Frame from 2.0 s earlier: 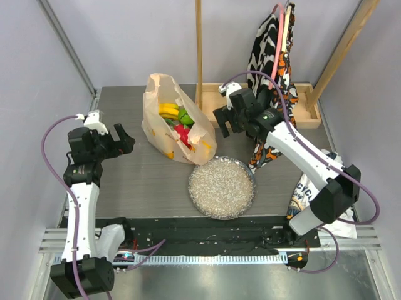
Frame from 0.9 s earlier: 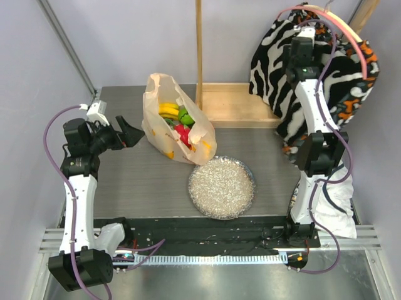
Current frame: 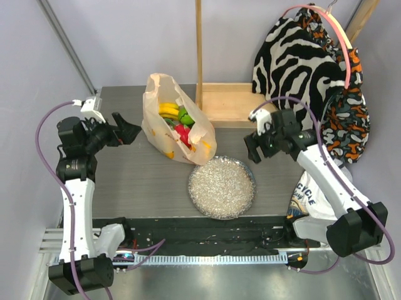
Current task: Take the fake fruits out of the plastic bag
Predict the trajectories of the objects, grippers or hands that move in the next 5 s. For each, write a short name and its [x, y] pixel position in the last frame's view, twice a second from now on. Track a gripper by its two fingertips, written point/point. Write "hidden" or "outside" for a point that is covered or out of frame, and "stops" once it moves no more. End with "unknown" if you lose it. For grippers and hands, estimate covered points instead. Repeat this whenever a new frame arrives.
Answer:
translucent plastic bag: [177, 122] [177, 122] [177, 122] [178, 123] [178, 123] [178, 123] [178, 125] [174, 126] [159, 116] [147, 106] [153, 121]
speckled round plate: [222, 187] [222, 187] [223, 187] [230, 176] [232, 172] stops
yellow banana: [169, 111] [169, 111] [169, 111] [167, 111] [167, 111] [167, 111] [166, 111] [163, 117] [159, 128] hidden hidden
round orange fruit: hidden hidden hidden [191, 153] [191, 153] [191, 153] [191, 153] [190, 153] [181, 144] [169, 126] [169, 125]
round green fruit: [186, 117] [186, 117] [186, 117] [186, 117] [186, 117] [186, 117] [185, 119] [179, 121] [167, 122] hidden hidden
robot's left gripper: [122, 128]/[140, 127] [121, 131]/[139, 128] [118, 131]/[137, 129] [118, 129]/[137, 126] [121, 85]/[141, 87] [153, 86]/[171, 91] [155, 89]/[162, 92] [151, 98]/[152, 98] [107, 81]/[107, 81] [99, 69]/[100, 69] [136, 157]/[136, 157]
robot's right gripper: [250, 157]/[265, 147] [252, 181]/[262, 173] [251, 175]/[251, 175] [259, 162]/[260, 162] [253, 134]/[265, 131] [221, 142]/[232, 135] [204, 142]/[213, 138] [198, 132]/[200, 132] [175, 84]/[175, 84] [184, 57]/[184, 57] [210, 144]/[215, 138]

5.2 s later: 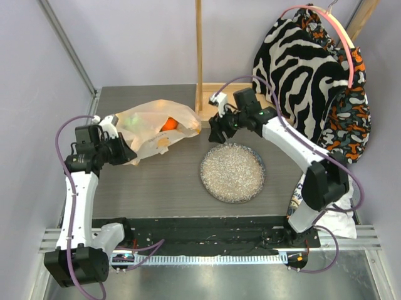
translucent plastic bag: [155, 128] [153, 127] [151, 134] [153, 141] [156, 145] [158, 145] [155, 146] stops
yellow banana: hidden [145, 135] [147, 143] [150, 151] stops
round orange fruit: [169, 125] [168, 128] [168, 138] [171, 147] [177, 152] stops
robot's left gripper: [136, 154]/[136, 154] [134, 138]/[134, 138] [131, 139]/[131, 139] [130, 151]/[130, 150] [132, 160]/[133, 160] [133, 154]/[133, 154] [132, 160]/[133, 160] stops
robot's right gripper: [209, 139]/[216, 130] [173, 139]/[176, 130] [167, 146]/[170, 140] [194, 169]/[194, 168] [178, 147]/[180, 139] [175, 160]/[175, 159] [175, 126]/[175, 126] [176, 120]/[177, 118] [166, 136]/[168, 131] [166, 151]/[176, 140] [164, 142]/[178, 131]

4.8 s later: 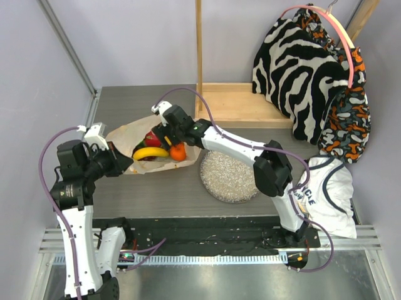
translucent plastic bag: [155, 145] [152, 142] [152, 141] [153, 142] [155, 142] [157, 142] [157, 142] [157, 142] [157, 142] [154, 143] [148, 158]
yellow bell pepper: [172, 136] [169, 136] hidden [161, 135] [169, 133] hidden hidden [238, 151] stops
yellow banana: [150, 152] [150, 151] [151, 150] [151, 150] [151, 150] [151, 150] [151, 150] [151, 150] [151, 150] [150, 151] [144, 159]
red dragon fruit: [154, 139] [152, 138] [152, 138] [152, 138] [154, 137] [154, 137] [154, 137] [154, 137] [154, 137] [154, 138] [157, 148]
dark red grape bunch: [147, 157] [148, 156] [148, 154] [148, 154] [148, 154] [148, 154] [148, 154] [148, 154] [148, 154] [147, 155] [133, 159]
robot's left gripper: [132, 159]/[132, 159] [132, 161]/[132, 161] [132, 160]/[132, 160] [133, 157]/[133, 157] [133, 150]/[133, 150] [132, 147]/[132, 147] [131, 146]/[132, 146] [131, 145]/[131, 145] [132, 150]/[132, 150] [131, 150]/[131, 150] [117, 162]/[117, 162]
robot's right gripper: [164, 143]/[177, 132] [163, 140]/[178, 131] [164, 138]/[176, 131] [159, 143]/[169, 134] [173, 141]/[179, 127] [245, 156]/[250, 141] [249, 158]/[250, 143] [239, 152]/[246, 131] [191, 131]/[196, 119] [169, 157]/[172, 152] [166, 185]/[167, 177]

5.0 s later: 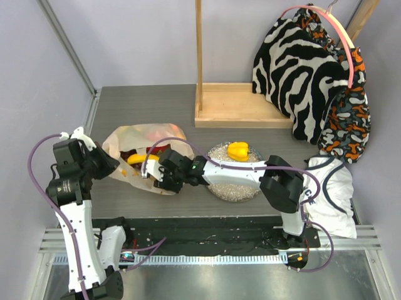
yellow banana: [144, 159] [143, 160] [143, 160] [143, 161] [142, 158] [170, 161] [201, 164] [212, 164] [212, 163] [215, 163] [217, 162]
robot's right gripper: [167, 187]/[168, 180] [151, 166]/[153, 157] [146, 164]/[150, 151] [148, 164]/[149, 156] [149, 159]/[151, 151] [168, 161]/[169, 150] [221, 164]/[218, 155] [219, 159]/[214, 152] [216, 158]/[211, 153] [220, 162]/[207, 146] [176, 125]/[178, 100]

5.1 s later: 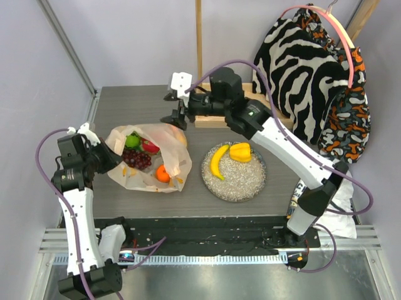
round orange fruit: [164, 174] [164, 174] [164, 174] [165, 176] [156, 160] [190, 152] [255, 163] stops
robot's right gripper: [160, 121]/[164, 100] [143, 174]/[144, 162] [155, 172]/[161, 158] [162, 183]/[169, 166] [154, 173]/[159, 155] [195, 146]/[205, 128] [252, 168]/[264, 155] [255, 171]/[267, 159] [252, 170]/[264, 158] [249, 151]/[265, 137] [182, 158]/[185, 136]

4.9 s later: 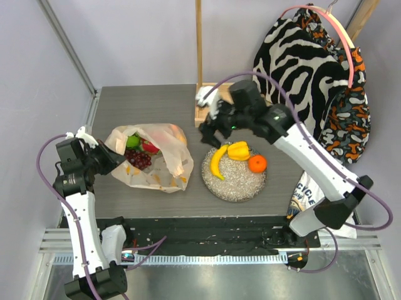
translucent plastic bag: [151, 157] [151, 157] [150, 156] [155, 154] [157, 150] [157, 148] [157, 148] [157, 148] stops
robot's left gripper: [124, 157]/[124, 157] [122, 153]/[123, 152] [117, 155]/[117, 155] [123, 156]/[123, 156] [128, 151]/[128, 151] stops
robot's right gripper: [202, 140]/[211, 120] [155, 175]/[153, 154] [148, 167]/[149, 151] [169, 153]/[172, 138] [181, 150]/[185, 132] [177, 147]/[181, 129] [167, 140]/[170, 129] [150, 140]/[153, 130] [163, 149]/[166, 141] [175, 147]/[181, 131] [176, 141]/[179, 128]

